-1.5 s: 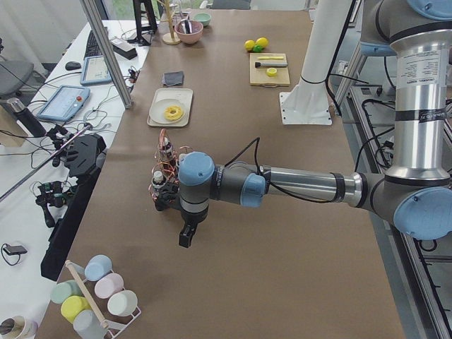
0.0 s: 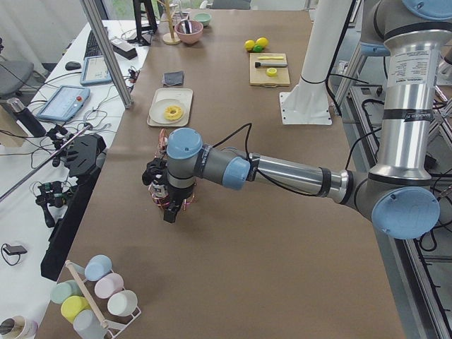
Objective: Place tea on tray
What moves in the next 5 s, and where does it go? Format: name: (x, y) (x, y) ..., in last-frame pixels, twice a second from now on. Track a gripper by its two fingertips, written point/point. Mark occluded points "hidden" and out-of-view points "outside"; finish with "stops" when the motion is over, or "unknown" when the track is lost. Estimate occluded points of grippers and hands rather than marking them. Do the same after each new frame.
tea bottle with white cap: hidden hidden (185, 173) (185, 173) (185, 173) (185, 173) (185, 173) (185, 173) (185, 174) (183, 167) (182, 157)
robot's left gripper: (172, 220)/(184, 198) (183, 188)/(192, 168) (184, 170)/(196, 152) (191, 157)/(200, 139) (196, 154)/(202, 137) (189, 156)/(193, 140) (182, 161)/(186, 145) (181, 165)/(185, 151) (183, 163)/(185, 156) (179, 162)/(181, 156) (178, 149)/(180, 142)

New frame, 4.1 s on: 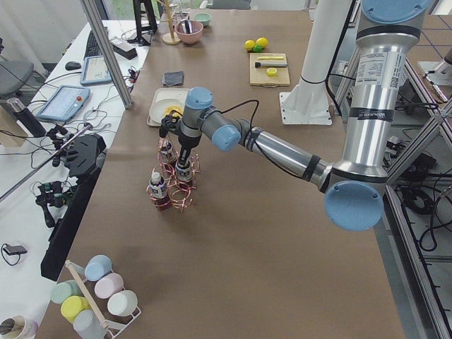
tea bottle with white cap: (184, 174) (183, 164) (182, 154) (195, 144) (211, 134) (213, 117) (216, 99) (219, 92) (224, 93) (228, 94) (230, 96)
robot's left gripper: (182, 165)/(184, 159) (178, 160)/(180, 153) (178, 143)/(181, 136) (182, 131)/(184, 124) (210, 119)/(211, 113) (224, 104)/(225, 98) (217, 82)/(217, 77) (220, 74)/(220, 70) (226, 76)/(226, 72) (230, 81)/(230, 77) (230, 82)/(230, 78)

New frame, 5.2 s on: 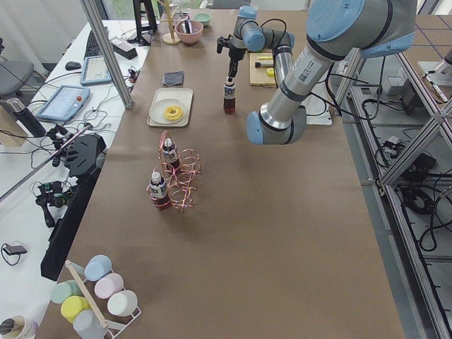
robot's left gripper: (230, 83)/(230, 79) (228, 83)/(229, 74) (219, 79)/(221, 68) (207, 99)/(212, 88) (199, 119)/(203, 107) (189, 152)/(194, 140) (173, 192)/(184, 176) (171, 210)/(181, 190) (168, 229)/(180, 206) (167, 235)/(179, 211) (166, 234)/(178, 210)
robot's right gripper: (223, 1)/outside (222, 1)/outside outside (208, 1)/outside (209, 9)/(210, 5) (212, 24)/(213, 19) (220, 42)/(222, 36) (227, 55)/(229, 47) (226, 66)/(229, 57) (228, 79)/(230, 69) (228, 85)/(230, 75)

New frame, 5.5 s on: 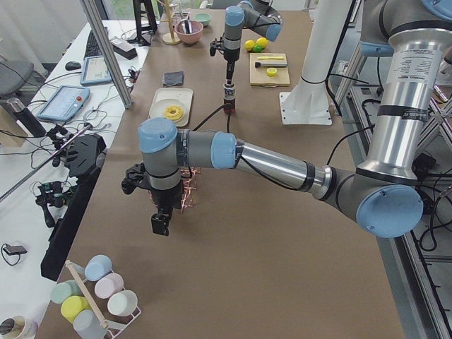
tea bottle with white cap: (230, 97) (228, 96) (214, 84) (199, 72) (178, 66) (176, 72) (174, 77) (173, 81) stops
robot's left gripper: (165, 234)/(178, 210) (165, 233)/(177, 209) (165, 232)/(177, 208) (164, 230)/(176, 207) (162, 228)/(175, 205) (159, 226)/(172, 203) (159, 227)/(172, 204) (158, 227)/(171, 204) stops
robot's right gripper: (230, 86)/(231, 78) (230, 85)/(231, 81) (222, 77)/(223, 74) (198, 59)/(199, 56) (176, 55)/(178, 51) (169, 62)/(171, 59) (171, 69)/(172, 66) (171, 71)/(173, 67) (169, 69)/(172, 60) (180, 50)/(184, 42) (200, 37)/(201, 29)

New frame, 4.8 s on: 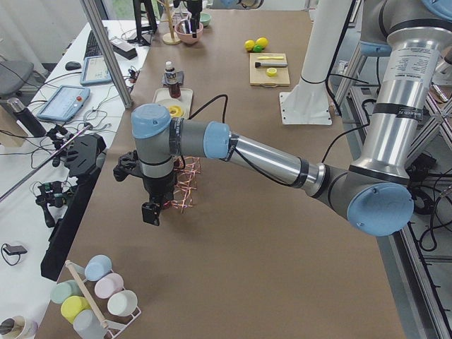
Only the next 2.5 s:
robot's left gripper: (156, 224)/(170, 201) (158, 224)/(172, 201) (159, 226)/(172, 202) (166, 235)/(178, 211) (195, 266)/(204, 239) (208, 278)/(215, 251)
robot's right gripper: (195, 41)/(197, 32) (205, 27)/(204, 18) (212, 5)/outside (219, 3)/outside stops

